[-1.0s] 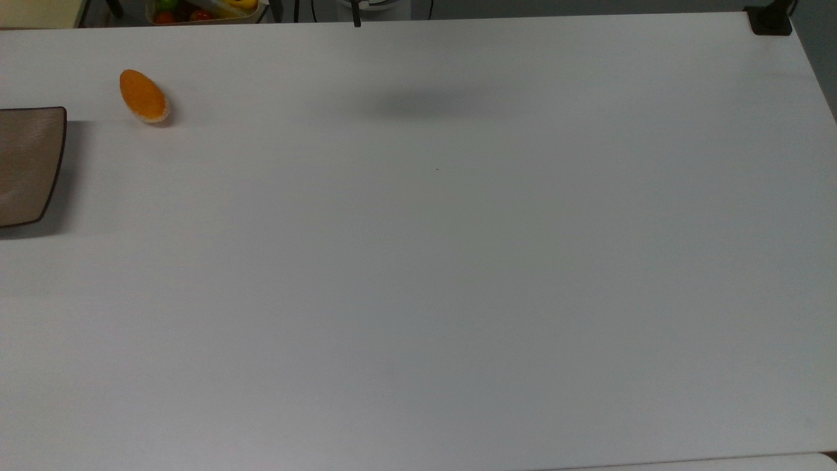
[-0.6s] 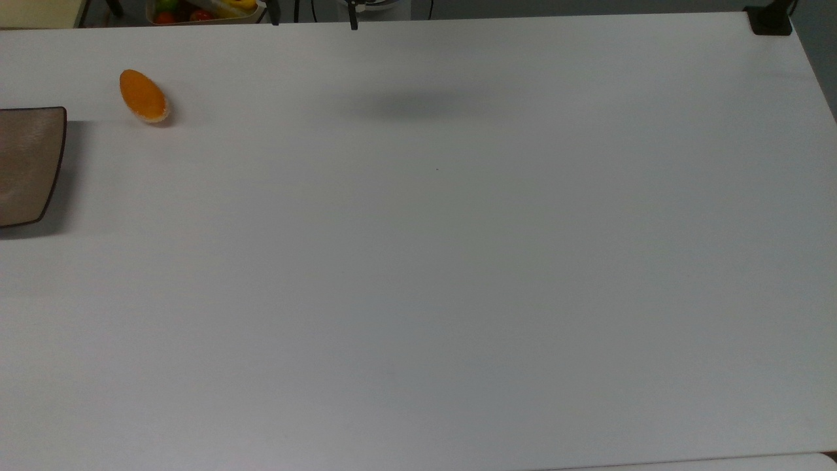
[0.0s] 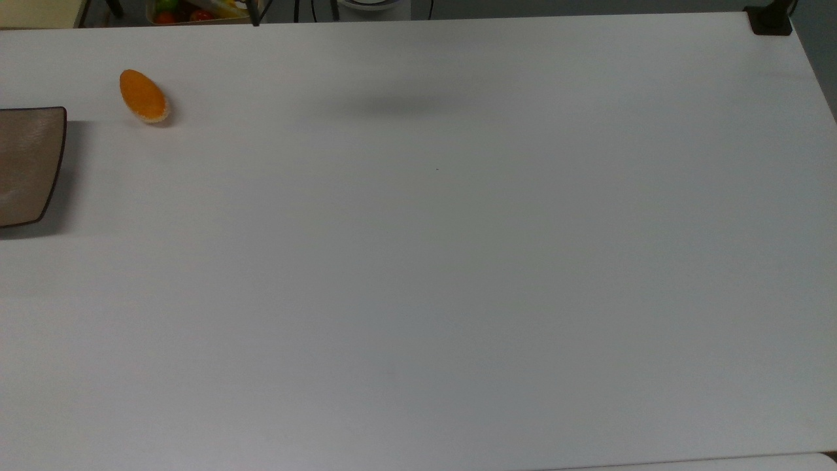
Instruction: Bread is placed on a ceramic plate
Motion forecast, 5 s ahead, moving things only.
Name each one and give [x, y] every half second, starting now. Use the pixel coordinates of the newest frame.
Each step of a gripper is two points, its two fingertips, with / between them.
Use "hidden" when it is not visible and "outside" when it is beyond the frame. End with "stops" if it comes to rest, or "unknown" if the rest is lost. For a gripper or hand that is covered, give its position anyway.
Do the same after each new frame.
oval orange bread roll: [144, 97] [144, 97] [144, 97] [144, 97] [144, 97] [145, 97] [146, 98] [129, 99] [93, 113] [37, 135] [9, 134]
gripper: [255, 23]/[329, 20] [195, 45]/[263, 34] [113, 53]/[176, 36] [99, 89]/[156, 69] [112, 106]/[165, 85] [124, 112]/[174, 91] [142, 111]/[160, 103] [124, 108]/[138, 103] [76, 121]/[89, 119] [26, 137]/[40, 138] outside/[22, 127]

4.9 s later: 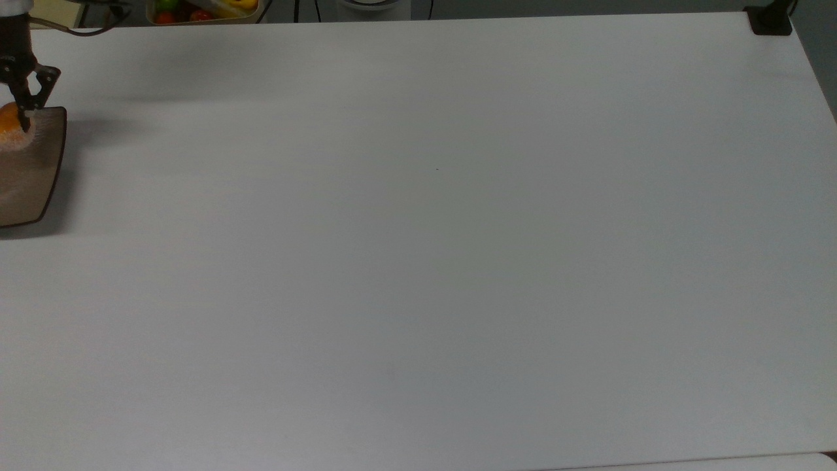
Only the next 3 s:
oval orange bread roll: [10, 127] [4, 162] [1, 175] [0, 183] stops
gripper: outside/[19, 128] outside/[39, 127] [1, 112]/[69, 119] [66, 44]/[128, 41] outside [215, 13]/[286, 21] [272, 22]/[346, 27]

